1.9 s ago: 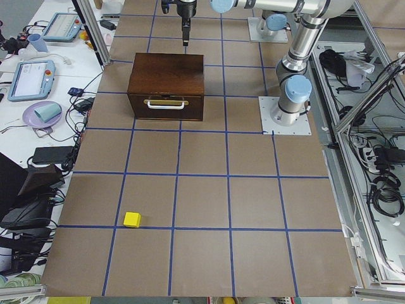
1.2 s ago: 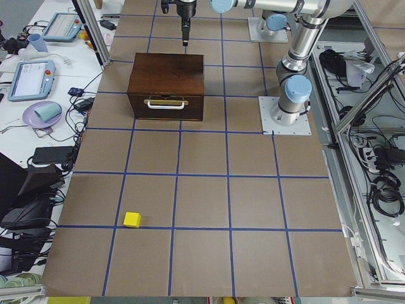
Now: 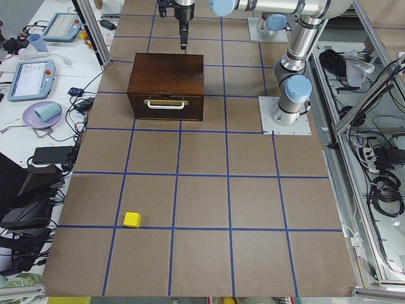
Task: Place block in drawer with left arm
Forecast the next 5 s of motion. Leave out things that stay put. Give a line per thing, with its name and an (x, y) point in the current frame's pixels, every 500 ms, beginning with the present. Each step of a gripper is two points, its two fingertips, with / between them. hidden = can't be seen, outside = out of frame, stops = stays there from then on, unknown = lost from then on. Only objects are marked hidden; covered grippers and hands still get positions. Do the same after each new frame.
robot's left gripper: (183, 50)/(183, 36) (176, 69)/(177, 54) (170, 95)/(172, 79) (168, 113)/(169, 96) (164, 121)/(165, 103) (164, 123)/(164, 104) (166, 125)/(166, 107) (165, 124)/(167, 106) (165, 123)/(166, 105) (165, 124)/(167, 107) (166, 124)/(167, 110)

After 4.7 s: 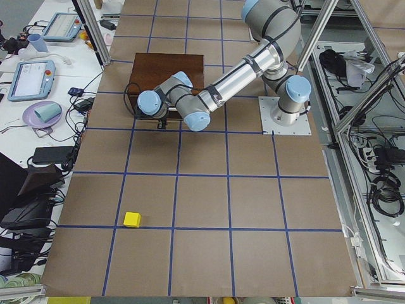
wooden drawer with white handle: (166, 94) (166, 96) (166, 99) (166, 101) (166, 102) (166, 104) (166, 105) (165, 107) (165, 110) stops
robot's left gripper: (165, 124)/(167, 108) (166, 126)/(168, 112) (168, 129)/(169, 115) (169, 131)/(171, 117) (170, 134)/(172, 119) (171, 135)/(172, 121) (171, 136)/(173, 122) (172, 139)/(174, 125) (174, 141)/(175, 127) stops

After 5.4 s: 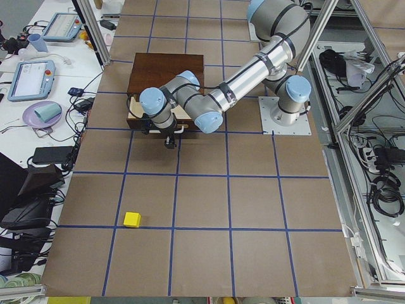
robot's left gripper: (175, 146)/(176, 132) (175, 148)/(176, 133) (162, 155)/(164, 139) (143, 169)/(144, 153) (133, 189)/(135, 172) (129, 204)/(131, 185) (132, 219)/(135, 199) (131, 228)/(135, 207) (130, 229)/(135, 208) (130, 228)/(135, 210) (131, 225)/(134, 213)

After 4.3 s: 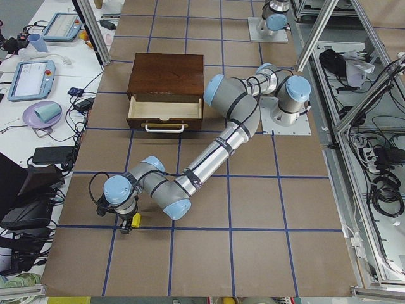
yellow block: (132, 220) (132, 217) (133, 214) (135, 207) (147, 187) (155, 163) (162, 136) (164, 120) (163, 109) (163, 105) (165, 110)
robot's left gripper: (130, 229)/(135, 209) (131, 226)/(135, 212) (130, 224)/(134, 212) (132, 215)/(136, 203) (142, 195)/(146, 182) (158, 172)/(162, 159) (164, 143)/(166, 132) (161, 119)/(163, 108) (161, 107)/(161, 97) (164, 110)/(164, 100) (165, 115)/(166, 106)

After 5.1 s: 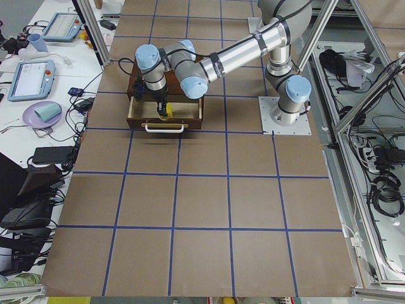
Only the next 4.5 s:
robot's left gripper: (166, 116)/(166, 107) (165, 118)/(166, 105) (165, 113)/(165, 97) (173, 98)/(173, 82) (180, 76)/(179, 61) (184, 57)/(184, 44) (186, 50)/(187, 37) stops

